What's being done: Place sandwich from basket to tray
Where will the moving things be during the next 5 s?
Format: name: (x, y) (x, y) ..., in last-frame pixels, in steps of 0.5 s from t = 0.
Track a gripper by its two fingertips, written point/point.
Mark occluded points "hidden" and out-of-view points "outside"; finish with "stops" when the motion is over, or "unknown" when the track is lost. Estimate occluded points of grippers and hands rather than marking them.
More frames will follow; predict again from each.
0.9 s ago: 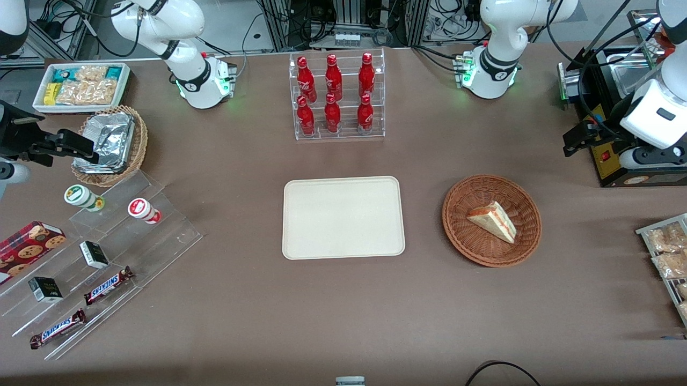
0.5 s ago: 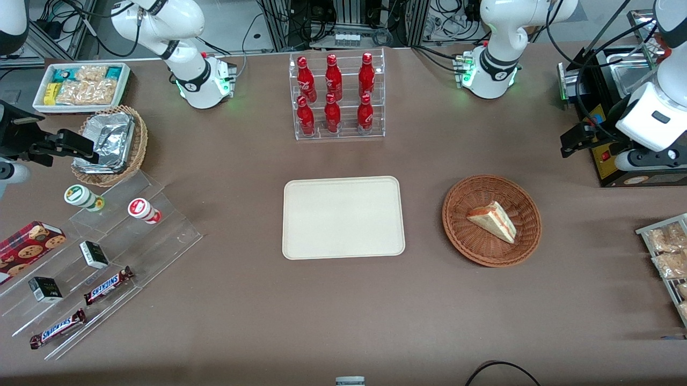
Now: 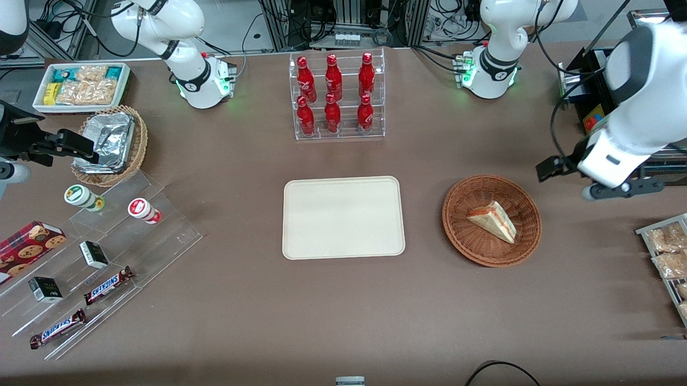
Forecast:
triangular sandwich: (494, 221) (494, 221) (494, 221) (494, 221) (478, 220) (453, 218) (405, 214) (352, 208) (340, 207) stops
gripper: (542, 178)/(580, 173) (514, 209)/(537, 190) (491, 215)/(508, 193) (484, 220)/(500, 198) (490, 219)/(495, 211) (478, 205)/(482, 202) (395, 195)/(400, 193) (343, 192)/(348, 191) (338, 193)/(342, 193) (334, 195)/(346, 195) (324, 194)/(354, 191)

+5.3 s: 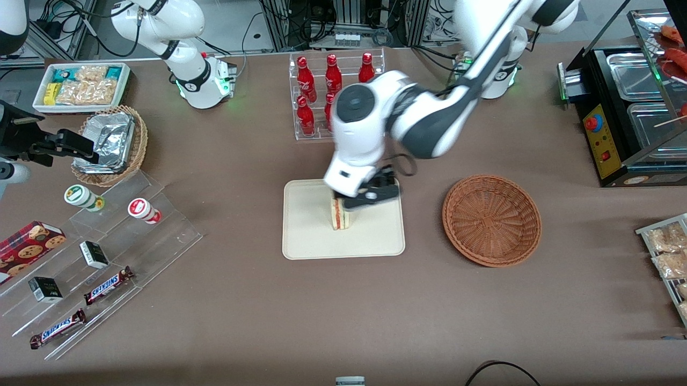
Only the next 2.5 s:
gripper: (352, 202)/(385, 193) (437, 201)/(474, 187) (507, 173)/(548, 165) (549, 160)/(591, 154) (568, 162)/(611, 156) (570, 166)/(612, 160)

